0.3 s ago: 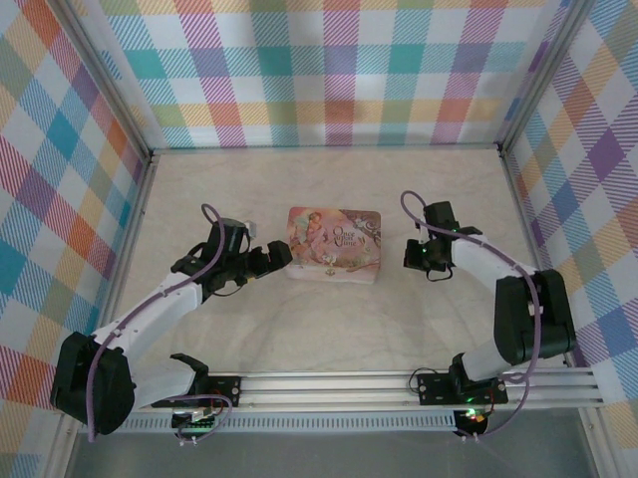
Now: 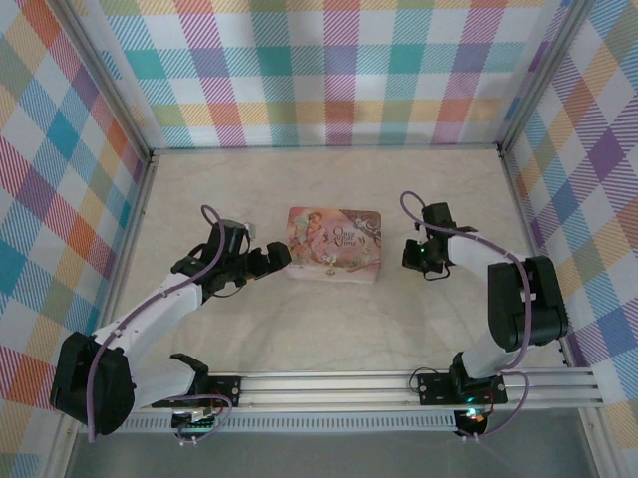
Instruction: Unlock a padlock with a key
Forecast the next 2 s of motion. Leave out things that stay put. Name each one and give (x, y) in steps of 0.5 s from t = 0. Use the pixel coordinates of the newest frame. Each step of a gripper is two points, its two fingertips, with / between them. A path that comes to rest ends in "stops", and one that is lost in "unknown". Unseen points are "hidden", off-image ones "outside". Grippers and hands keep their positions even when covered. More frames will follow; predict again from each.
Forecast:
robot's left gripper: (255, 264)/(284, 254) (250, 262)/(280, 251) (214, 240)/(249, 228) (177, 232)/(214, 223) (187, 243)/(221, 236)
robot's right gripper: (411, 261)/(413, 261) (415, 252)/(429, 256) (425, 225)/(460, 234) (446, 227)/(482, 235) (434, 228)/(469, 232)

